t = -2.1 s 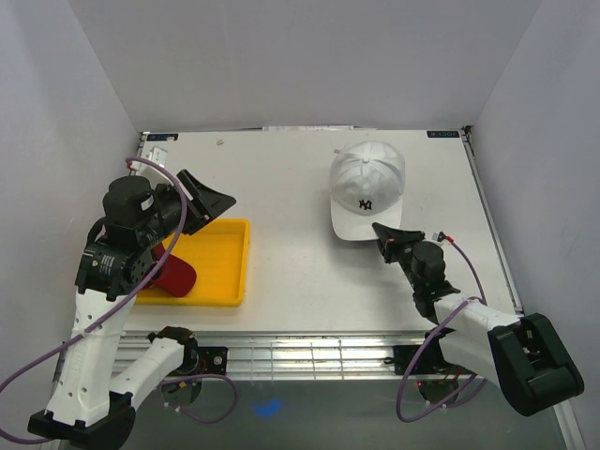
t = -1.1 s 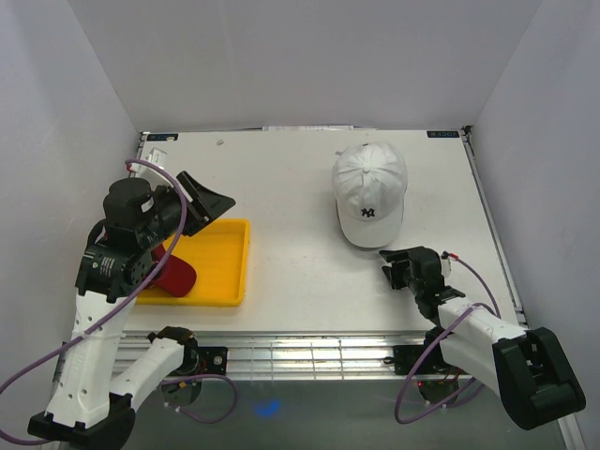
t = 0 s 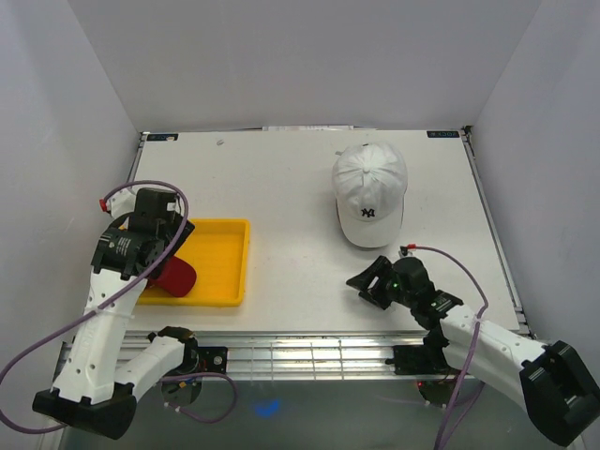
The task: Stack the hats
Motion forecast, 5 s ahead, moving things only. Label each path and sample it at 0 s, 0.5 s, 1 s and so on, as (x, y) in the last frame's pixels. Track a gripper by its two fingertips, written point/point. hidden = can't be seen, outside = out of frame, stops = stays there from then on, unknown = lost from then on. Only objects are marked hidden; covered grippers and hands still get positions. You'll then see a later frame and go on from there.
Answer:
red LA cap: (146, 259) (146, 259) (146, 259) (149, 256) (153, 244) (161, 217) (178, 212) (186, 208) (188, 204) (191, 205) (200, 204)
robot's left gripper: (168, 247)/(184, 227) (144, 273)/(163, 250) (138, 286)/(155, 263) (146, 275)/(149, 271) (148, 257)/(148, 257) (146, 234)/(146, 234) (165, 231)/(165, 231) (174, 229)/(174, 229) (175, 228)/(175, 228) (176, 228)/(176, 228) (181, 215)/(191, 202)
robot's right gripper: (348, 282)/(359, 292) (328, 286)/(341, 290) (322, 290)/(336, 293) (316, 280)/(329, 282) (291, 260)/(304, 258) (240, 246)/(253, 234) (209, 280)/(219, 257) (190, 278)/(198, 255) (185, 262)/(191, 246) (192, 243)/(192, 243) (206, 237)/(206, 236)

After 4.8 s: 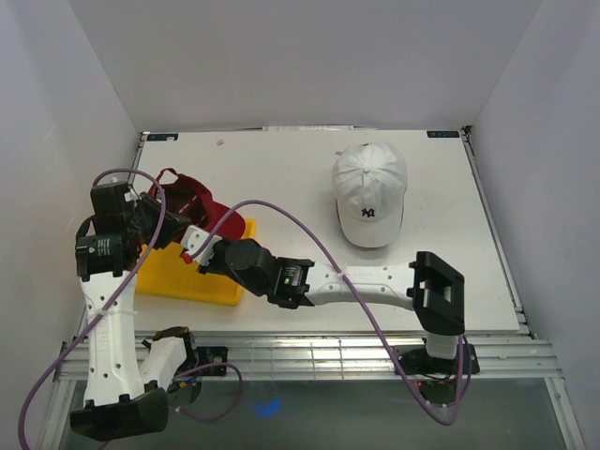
red LA cap: (195, 209) (209, 194) (262, 131) (340, 120) (375, 133) (372, 148) (371, 159) (369, 164) (369, 177) (369, 181) (369, 183)
robot's left gripper: (181, 226)/(187, 218) (171, 154)/(179, 139) (162, 125)/(168, 112) (208, 181)/(215, 169) (229, 193)/(238, 184) (233, 195)/(243, 187) (235, 198)/(245, 189) (235, 199)/(246, 191) (236, 203)/(248, 194) (237, 205)/(248, 197) (236, 211)/(248, 203)
robot's right gripper: (201, 241)/(202, 241) (219, 221)/(220, 221) (283, 146)/(283, 146) (373, 129)/(373, 129) (396, 156)/(396, 156) (392, 172)/(392, 172) (392, 185)/(392, 185) (390, 192)/(390, 192) (387, 207)/(387, 207) (387, 212)/(387, 212) (388, 215)/(388, 215)

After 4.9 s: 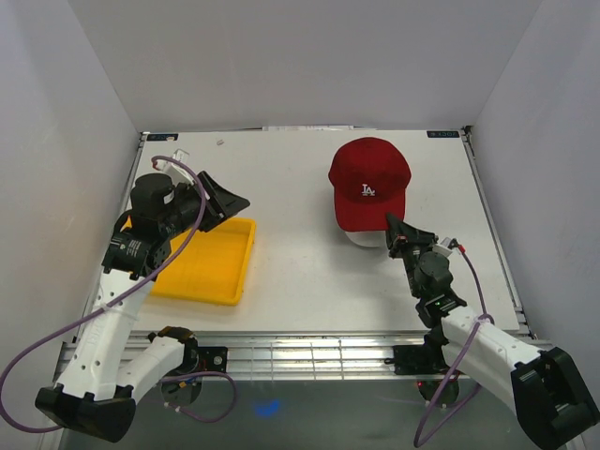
white NY cap: (369, 192) (370, 190) (370, 190) (370, 190) (370, 190) (370, 190) (371, 190) (375, 189) (380, 186) stops
red LA cap: (369, 183) (369, 181) (369, 182) (369, 183) (369, 183) (369, 183) (369, 181) (374, 180) (380, 178) stops
robot's left gripper: (236, 210)/(248, 201) (236, 213)/(248, 205) (236, 216)/(248, 208) (236, 217)/(248, 208) (237, 218)/(249, 210) (237, 219)/(249, 211) (237, 220)/(250, 212) stops
robot's right gripper: (387, 215)/(387, 215) (388, 213)/(388, 213) (387, 216)/(387, 223) (385, 218)/(386, 230) (380, 218)/(381, 232) (368, 223)/(371, 237) (369, 221)/(369, 226) (378, 221)/(378, 223) (383, 221)/(383, 223) (386, 222)/(386, 224) (388, 223)/(388, 226)

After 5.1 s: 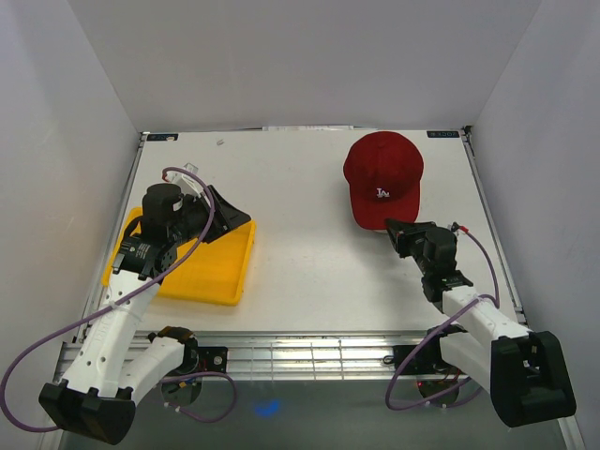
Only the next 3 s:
robot's right gripper: (388, 223)/(388, 226) (389, 227)/(389, 233) (392, 253)/(394, 264) (391, 259)/(398, 274) (383, 267)/(398, 278) (349, 254)/(367, 256) (333, 225)/(359, 226)

